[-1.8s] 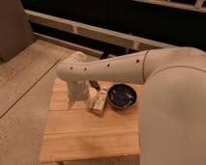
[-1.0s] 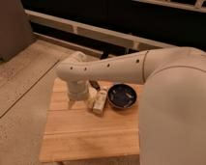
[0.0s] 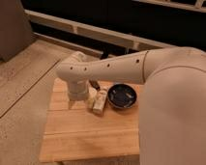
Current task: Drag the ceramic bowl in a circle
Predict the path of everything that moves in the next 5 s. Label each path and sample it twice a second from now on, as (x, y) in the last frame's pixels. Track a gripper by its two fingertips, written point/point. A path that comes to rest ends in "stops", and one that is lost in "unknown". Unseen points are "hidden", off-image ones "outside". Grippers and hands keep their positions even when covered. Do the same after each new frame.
robot's right gripper: (72, 108)/(92, 106) (73, 108)/(93, 106) (81, 98)/(100, 96) (92, 94)/(112, 93) (106, 95)/(126, 97) (111, 95)/(130, 98) (134, 93)/(155, 99) (143, 95)/(162, 102) (137, 97)/(154, 104) (126, 95)/(141, 102) (125, 96)/(141, 102)

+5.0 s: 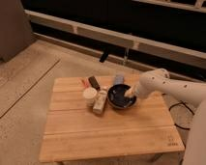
dark ceramic bowl: (122, 97) (122, 97) (120, 99) (119, 101) (121, 104) (128, 106) (124, 98) (114, 98) (116, 105) (128, 106) (124, 105)
white paper cup: (90, 97) (90, 97) (89, 97) (89, 97) (88, 97) (88, 97) (88, 97) (84, 97) (82, 97) stops
white labelled bottle: (100, 101) (100, 101) (99, 101) (98, 101) (98, 101) (98, 101) (98, 101) (94, 102) (93, 102) stops
robot's right gripper: (125, 96)/(141, 102) (126, 101)/(142, 106) (127, 104)/(135, 106) (128, 106)/(129, 107) (131, 111)/(132, 112) (142, 109)/(143, 110) (137, 102)/(138, 102) (125, 101)/(126, 101) (129, 108)/(130, 109) (144, 110)/(145, 110) (141, 102)/(142, 102)

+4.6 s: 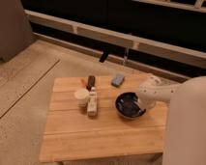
dark ceramic bowl: (131, 106) (123, 105) (115, 104) (115, 104) (127, 107) (131, 103) (123, 97) (110, 98) (108, 104) (117, 109) (129, 103)
white paper cup: (82, 97) (81, 97) (80, 97) (79, 97) (79, 97) (79, 97) (79, 97) (78, 97) (76, 97) stops
white labelled bottle: (92, 102) (91, 102) (90, 102) (89, 102) (89, 102) (89, 102) (89, 102) (88, 103) (86, 103) stops
robot's right gripper: (144, 109)/(146, 109) (137, 101)/(138, 101) (125, 103)/(126, 103) (128, 109)/(129, 110) (141, 112)/(142, 112) (146, 106)/(148, 106) (135, 99)/(137, 99) (121, 101)/(122, 101) (120, 106)/(122, 106) (133, 111)/(134, 111) (142, 105)/(144, 106)

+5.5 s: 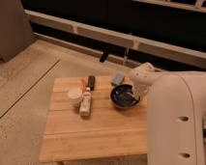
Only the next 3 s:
dark ceramic bowl: (126, 97) (113, 100) (107, 105) (116, 106) (119, 100) (117, 98) (116, 98)
robot's right gripper: (136, 99)/(137, 99) (123, 99)/(124, 99) (119, 106)/(121, 106) (131, 107)/(133, 108) (134, 101)/(135, 102) (128, 100)/(132, 101) (124, 99)/(136, 102)

